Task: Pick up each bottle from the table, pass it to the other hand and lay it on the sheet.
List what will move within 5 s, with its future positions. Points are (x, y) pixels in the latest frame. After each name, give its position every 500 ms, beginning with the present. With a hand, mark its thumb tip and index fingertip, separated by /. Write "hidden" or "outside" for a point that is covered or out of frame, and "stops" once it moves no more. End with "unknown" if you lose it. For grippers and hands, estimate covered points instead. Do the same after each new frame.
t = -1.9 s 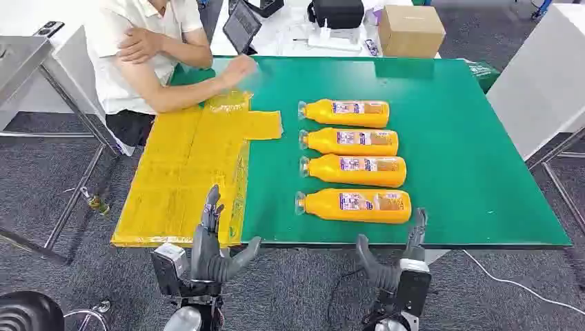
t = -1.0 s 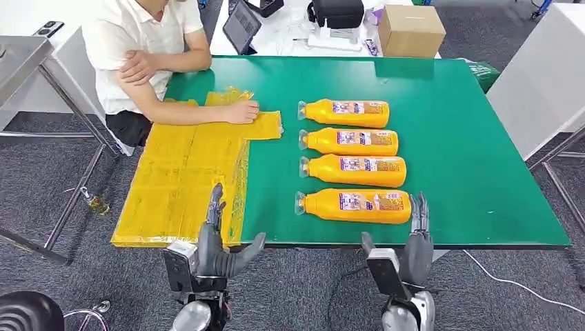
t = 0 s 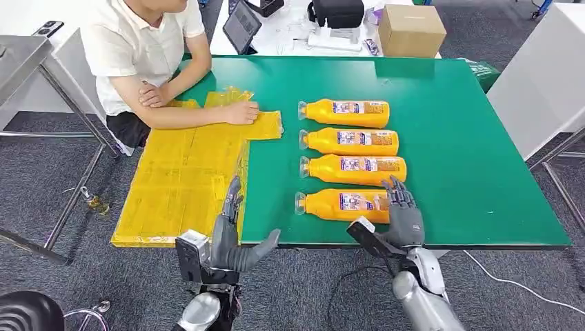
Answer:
orange detergent bottle: (355, 205) (355, 203) (353, 197) (332, 201) (313, 205) (296, 209) (279, 213) (267, 212) (262, 213) (256, 212) (234, 207)
left robot hand: (279, 230)/(239, 176) (283, 232)/(245, 178) (286, 234)/(248, 178) (274, 225)/(233, 179) (269, 219)/(227, 182) (275, 217)/(236, 187) (280, 215)/(245, 193) (280, 209)/(257, 189) (277, 207)/(259, 190) (275, 209)/(249, 193) (254, 207)/(234, 187)
right robot hand: (364, 224)/(384, 181) (364, 220)/(384, 176) (366, 216)/(377, 182) (355, 222)/(358, 189) (341, 229)/(338, 195) (323, 235)/(319, 201) (304, 242)/(299, 206) (294, 245)/(288, 208) (287, 252)/(281, 206) (279, 259)/(283, 211) (291, 256)/(306, 208)

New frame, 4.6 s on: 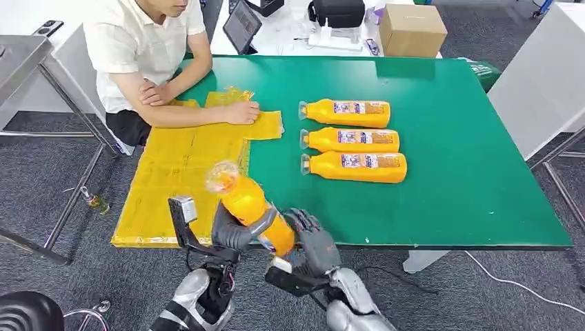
orange detergent bottle: (254, 211) (230, 206) (205, 201) (194, 197) (203, 194) (212, 192) (214, 191) (214, 191) (209, 164) (212, 108) (214, 95)
orange detergent bottle: (355, 166) (355, 166) (355, 166) (355, 166) (355, 166) (355, 166) (356, 178) (358, 192) (358, 199) (357, 198) (357, 194)
left robot hand: (274, 209)/(247, 193) (249, 207)/(231, 186) (224, 204)/(214, 178) (216, 203)/(211, 172) (234, 204)/(228, 168) (252, 205)/(244, 164) (269, 214)/(249, 165) (285, 226)/(251, 168) (294, 233)/(254, 166) (294, 229)/(251, 164) (304, 236)/(265, 170)
right robot hand: (277, 261)/(284, 212) (295, 255)/(311, 207) (312, 250)/(338, 202) (321, 249)/(350, 201) (315, 253)/(341, 206) (310, 258)/(332, 211) (332, 252)/(353, 207) (360, 244)/(381, 200) (385, 235)/(399, 189) (385, 221)/(389, 173) (380, 214)/(388, 166)
human hand on the left: (250, 102)/(260, 108) (251, 102)/(260, 108) (251, 102)/(260, 108) (259, 108)/(268, 114) (276, 123)/(286, 131) (294, 138)/(304, 147) (281, 153)/(289, 168) (260, 169)/(265, 190) (237, 156)/(244, 176) (234, 102)/(243, 111) (242, 123)/(251, 129)
human hand on the right: (146, 80)/(140, 90) (146, 81)/(140, 90) (146, 81)/(139, 90) (146, 84)/(139, 92) (147, 89)/(141, 97) (149, 95)/(142, 102) (150, 95)/(143, 103) (150, 95)/(143, 103) (145, 92)/(137, 100) (150, 94)/(142, 104) (153, 94)/(144, 105)

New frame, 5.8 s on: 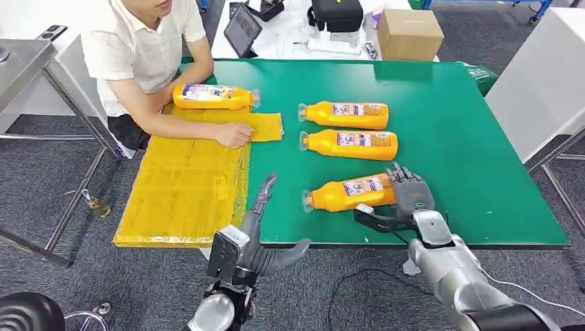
orange detergent bottle: (356, 192) (346, 200) (346, 198) (348, 192) (343, 186) (283, 203) (266, 203) (248, 203) (231, 200) (215, 193) (211, 187)
left robot hand: (308, 240)/(275, 175) (313, 240)/(278, 172) (308, 234)/(269, 168) (285, 227)/(239, 174) (285, 240)/(247, 192) (285, 220)/(243, 172) (274, 216)/(245, 174) (263, 211)/(246, 177) (253, 206)/(235, 179) (242, 200)/(207, 179) (226, 198)/(209, 169)
right robot hand: (382, 209)/(388, 170) (380, 221)/(380, 182) (379, 225)/(381, 188) (375, 226)/(384, 189) (365, 222)/(381, 185) (318, 234)/(328, 188) (301, 242)/(314, 189) (284, 250)/(299, 190) (307, 244)/(330, 183) (387, 215)/(428, 167) (434, 203)/(489, 158)
human hand on the left: (245, 127)/(254, 132) (244, 126)/(253, 132) (247, 123)/(251, 132) (249, 121)/(250, 132) (250, 120)/(251, 131) (251, 121)/(251, 131) (252, 122)/(252, 131) (253, 124)/(252, 131) (265, 125)/(266, 130) (294, 125)/(301, 129) (316, 138)/(324, 146)
human hand on the right: (153, 95)/(144, 106) (152, 95)/(144, 106) (152, 95)/(144, 106) (151, 94)/(143, 106) (151, 93)/(143, 105) (150, 92)/(142, 104) (150, 92)/(141, 104) (149, 92)/(141, 104) (147, 93)/(139, 105) (141, 95)/(134, 108) (139, 96)/(132, 109)

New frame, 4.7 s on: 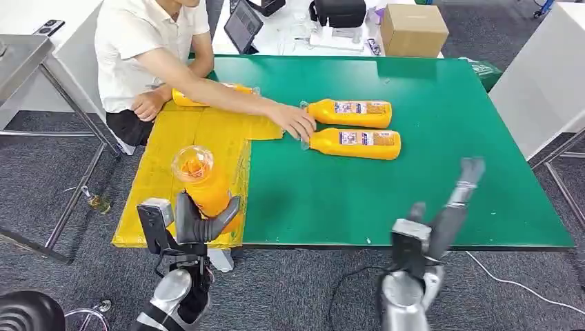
orange detergent bottle: (208, 190) (213, 185) (225, 187) (229, 191) (232, 193) (232, 193) (212, 121) (211, 113) stops
orange detergent bottle: (352, 144) (358, 156) (368, 198) (369, 198) (369, 198) (369, 198) (369, 198) (369, 198) (368, 197) (368, 195) (366, 191)
left robot hand: (238, 198)/(196, 179) (218, 198)/(218, 163) (229, 198)/(229, 167) (239, 198)/(237, 163) (253, 198)/(242, 162) (259, 210)/(229, 151) (246, 207)/(192, 145) (250, 211)/(197, 147) (255, 213)/(204, 148) (259, 215)/(211, 149) (265, 219)/(222, 152)
right robot hand: (420, 204)/(467, 160) (444, 203)/(504, 156) (395, 198)/(436, 153) (381, 198)/(415, 156) (376, 203)/(409, 162) (350, 217)/(380, 166) (373, 219)/(402, 181) (370, 216)/(395, 177) (372, 215)/(392, 174) (374, 214)/(390, 170) (377, 207)/(392, 170)
human hand on the left: (306, 125)/(315, 128) (323, 146)/(329, 158) (329, 180)/(335, 196) (267, 92)/(274, 100) (201, 116)/(208, 125) (186, 171)/(197, 184) (174, 106)/(186, 109) (176, 99)/(186, 101) (181, 119)/(188, 123) (186, 139)/(191, 145) (187, 148)/(193, 154)

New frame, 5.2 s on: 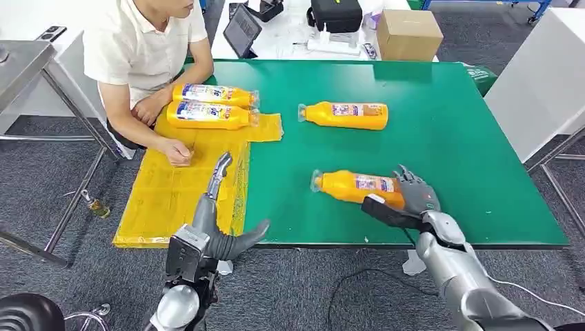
orange detergent bottle: (366, 189) (360, 185) (355, 180) (341, 179) (294, 190) (270, 202) (257, 203) (244, 200) (233, 196) (220, 189) (206, 175)
left robot hand: (268, 221)/(228, 154) (268, 225)/(230, 163) (268, 228)/(233, 172) (271, 230)/(237, 180) (281, 226)/(247, 183) (286, 216)/(253, 177) (283, 213)/(259, 174) (267, 212)/(247, 180) (249, 213)/(231, 176) (229, 208)/(217, 168) (211, 189)/(212, 155)
right robot hand: (379, 203)/(395, 171) (372, 207)/(388, 174) (366, 210)/(381, 176) (353, 215)/(366, 179) (315, 226)/(320, 183) (290, 236)/(296, 192) (277, 244)/(276, 190) (288, 243)/(288, 178) (335, 221)/(360, 164) (373, 201)/(418, 152) (364, 195)/(405, 150)
human hand on the left: (187, 149)/(193, 155) (187, 149)/(193, 155) (187, 149)/(192, 155) (187, 149)/(192, 155) (187, 148)/(193, 155) (187, 148)/(193, 155) (187, 148)/(193, 154) (209, 140)/(216, 144) (265, 121)/(275, 121) (310, 105)/(323, 102) (312, 104)/(324, 100)

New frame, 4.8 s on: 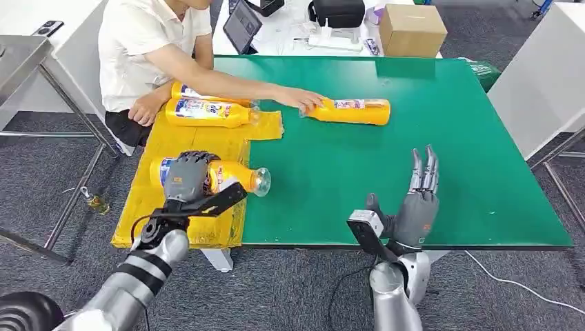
orange detergent bottle: (208, 176) (203, 175) (213, 182) (219, 184) (220, 187) (215, 169) (210, 152) (207, 138) stops
orange detergent bottle: (346, 112) (346, 112) (347, 113) (342, 186) (354, 196) (353, 196) (353, 196) (353, 195) (351, 194) (349, 193) (353, 190)
left robot hand: (212, 189)/(214, 155) (208, 187)/(210, 156) (221, 203)/(224, 162) (228, 209)/(228, 157) (240, 198)/(229, 139) (245, 200)/(227, 136) (250, 202)/(225, 133) (255, 205)/(225, 131) (261, 210)/(232, 134) (265, 213)/(241, 138) (268, 211)/(245, 137)
right robot hand: (372, 194)/(416, 149) (351, 196)/(388, 151) (337, 198)/(382, 155) (337, 202)/(380, 160) (345, 206)/(380, 162) (348, 211)/(378, 167) (350, 216)/(376, 172) (353, 218)/(374, 174) (356, 213)/(367, 168) (360, 208)/(367, 168) (368, 207)/(370, 174)
human hand on the left: (314, 103)/(326, 100) (311, 104)/(321, 100) (309, 106)/(321, 101) (300, 171)/(317, 171) (300, 181)/(314, 185) (260, 179)/(270, 184) (221, 176)/(227, 184) (190, 175)/(192, 184) (192, 175)/(194, 183) (194, 177)/(196, 185) (195, 178)/(197, 186)

